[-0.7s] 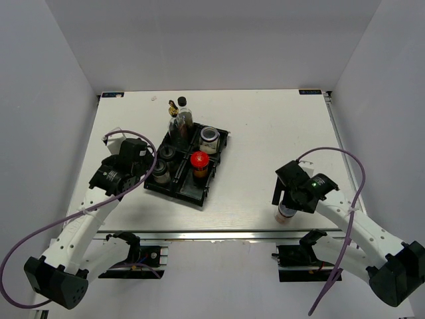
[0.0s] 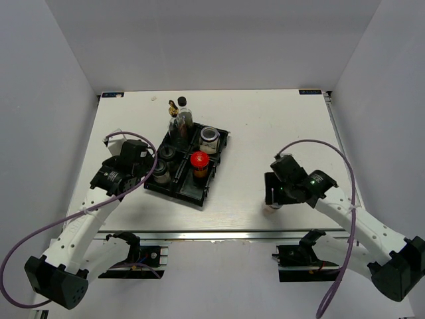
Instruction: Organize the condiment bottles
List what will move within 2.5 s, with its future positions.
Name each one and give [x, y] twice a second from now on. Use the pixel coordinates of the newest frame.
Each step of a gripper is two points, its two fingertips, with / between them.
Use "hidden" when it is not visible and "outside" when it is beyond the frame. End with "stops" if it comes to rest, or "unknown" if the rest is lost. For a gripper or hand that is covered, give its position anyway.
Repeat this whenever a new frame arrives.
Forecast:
white-lidded spice jar: [273, 203] [203, 191] [188, 184] stops
robot's right gripper: [266, 201]/[283, 200] [200, 191]/[212, 179] [185, 183]/[197, 171] [185, 186]/[197, 173] [182, 179]/[197, 164] [259, 156]/[281, 157]

